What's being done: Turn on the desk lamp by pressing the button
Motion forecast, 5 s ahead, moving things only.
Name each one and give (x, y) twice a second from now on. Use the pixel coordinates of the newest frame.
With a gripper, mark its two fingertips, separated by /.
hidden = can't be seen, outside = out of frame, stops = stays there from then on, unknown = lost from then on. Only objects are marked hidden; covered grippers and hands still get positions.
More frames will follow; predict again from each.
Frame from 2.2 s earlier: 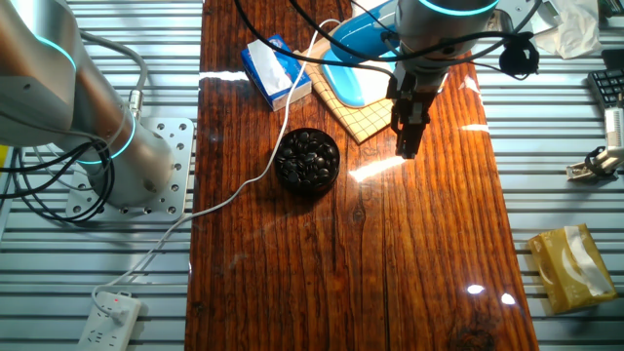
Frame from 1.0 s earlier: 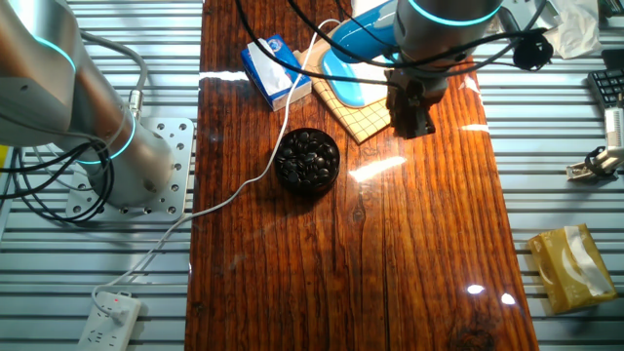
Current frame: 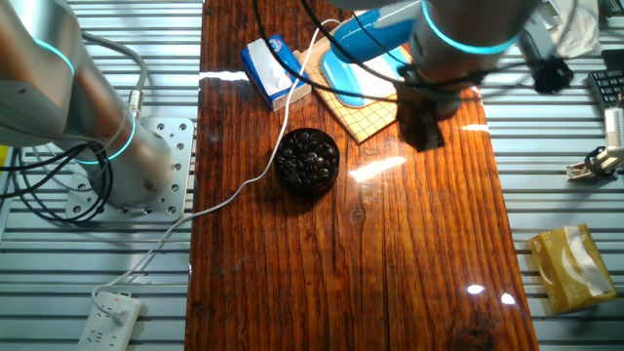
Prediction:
gripper: (404, 138)/(404, 138) (418, 152)/(418, 152) (428, 159)/(428, 159) (432, 150)/(432, 150) (429, 139)/(429, 139) (423, 127)/(423, 127) (418, 116)/(418, 116) (415, 112)/(415, 112) stops

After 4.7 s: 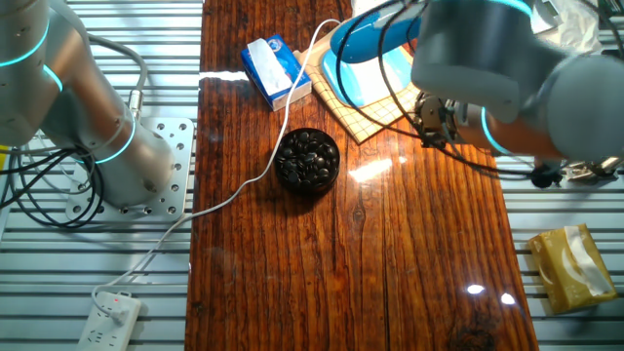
gripper: (413, 115)/(413, 115) (412, 114)/(412, 114) (412, 114)/(412, 114) (412, 115)/(412, 115) (412, 115)/(412, 115) (411, 114)/(411, 114) (406, 107)/(406, 107) (401, 96)/(401, 96) (396, 88)/(396, 88) stops

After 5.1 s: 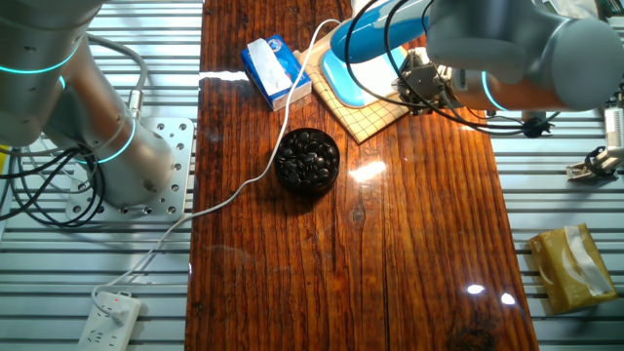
gripper: (395, 87)/(395, 87) (394, 89)/(394, 89) (394, 90)/(394, 90) (393, 94)/(393, 94) (392, 96)/(392, 96) (392, 98)/(392, 98) (392, 96)/(392, 96) (392, 89)/(392, 89) (389, 90)/(389, 90) (383, 88)/(383, 88) (381, 85)/(381, 85)

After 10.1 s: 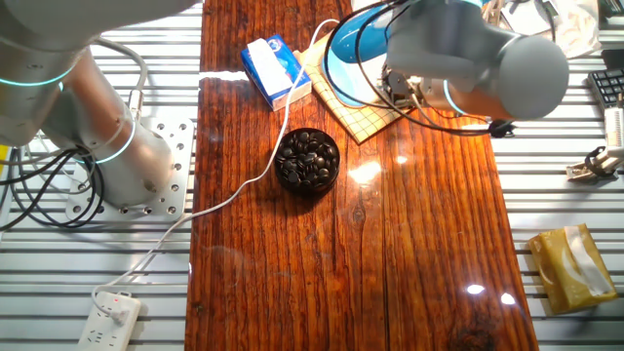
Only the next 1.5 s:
gripper: (380, 81)/(380, 81) (386, 79)/(386, 79) (397, 88)/(397, 88) (405, 100)/(405, 100)

